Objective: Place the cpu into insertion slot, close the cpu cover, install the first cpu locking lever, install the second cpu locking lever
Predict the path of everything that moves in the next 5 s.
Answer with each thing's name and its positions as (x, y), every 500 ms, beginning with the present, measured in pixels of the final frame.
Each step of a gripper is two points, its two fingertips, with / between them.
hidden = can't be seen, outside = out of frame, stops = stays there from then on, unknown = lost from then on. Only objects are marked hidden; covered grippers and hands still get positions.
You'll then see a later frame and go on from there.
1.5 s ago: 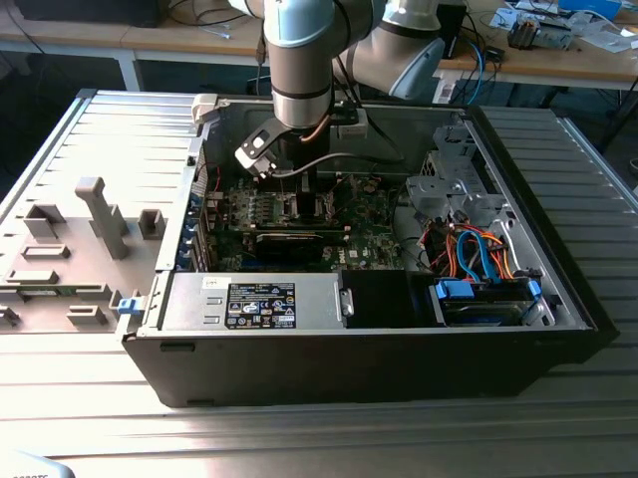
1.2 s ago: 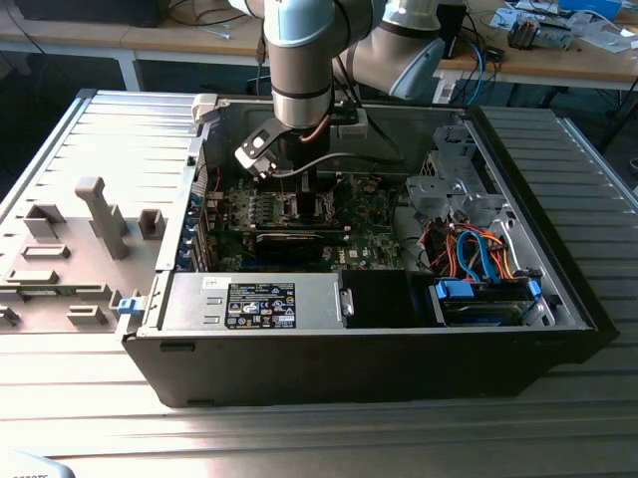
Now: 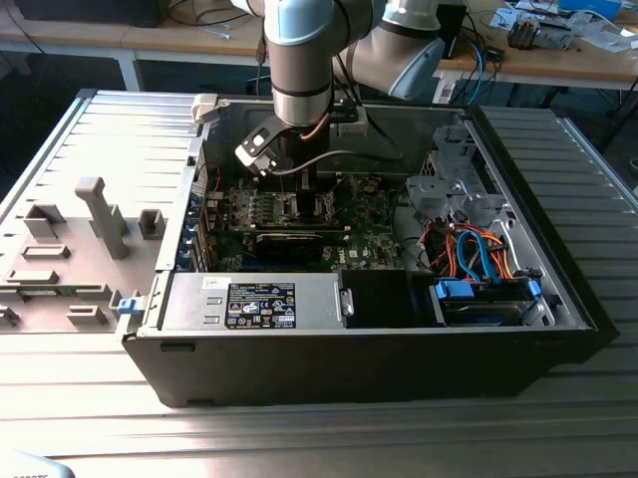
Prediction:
gripper: (306, 218)/(305, 197) (306, 217)/(306, 195) (307, 213)/(306, 192) (307, 208)/(306, 197) (307, 198)/(307, 197) (307, 193)/(307, 193) (307, 191)/(307, 191) (308, 189)/(308, 188) (308, 185)/(308, 185) (308, 182)/(308, 182) (308, 179)/(308, 179)

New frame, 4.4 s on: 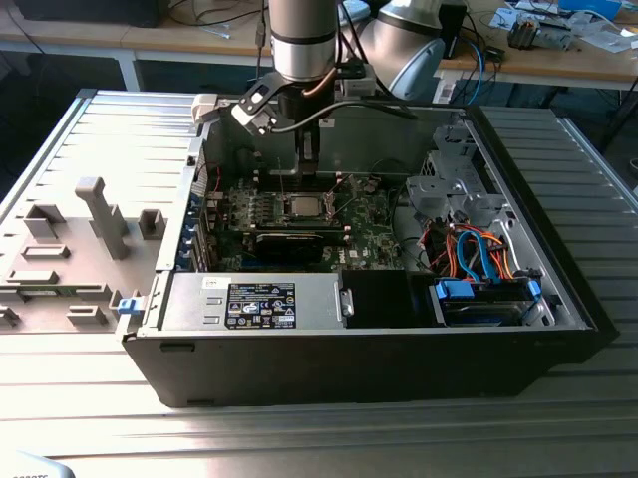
gripper: (308, 183)/(308, 183) (308, 180)/(308, 179) (309, 175)/(309, 174) (309, 171)/(309, 170) (309, 170)/(309, 170) (310, 170)/(310, 170) (322, 171)/(322, 170) (338, 171)/(338, 171) (349, 171)/(349, 171) (368, 172)/(368, 172) (370, 177)/(370, 177)

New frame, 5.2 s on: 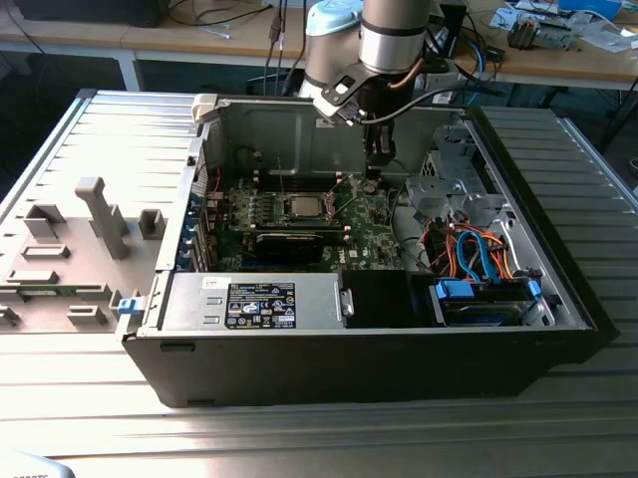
metal CPU socket cover: (330, 200) (324, 201) (319, 203) (313, 204) (307, 205) stops
thin metal locking lever: (343, 207) (340, 206) (336, 204) (333, 203) (330, 201) (326, 200) (322, 201) (317, 203) (313, 206) (309, 210) (307, 213)
gripper: (370, 179)/(369, 179) (368, 184)/(368, 183) (362, 187)/(362, 186) (345, 186)/(345, 186) (336, 186)/(336, 186) (331, 187)/(331, 187) (318, 191)/(318, 191) (309, 195)/(309, 194) (301, 199)/(301, 199) (297, 204)/(297, 204) (293, 206)/(293, 206)

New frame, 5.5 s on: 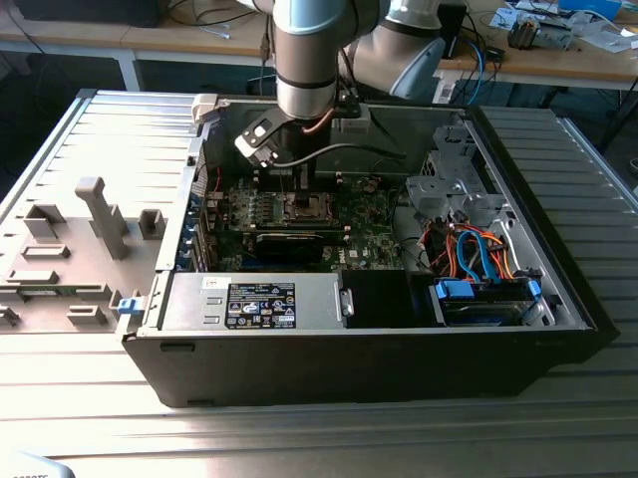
gripper: (302, 205)/(302, 205) (309, 197)/(309, 196) (309, 192)/(309, 192) stops

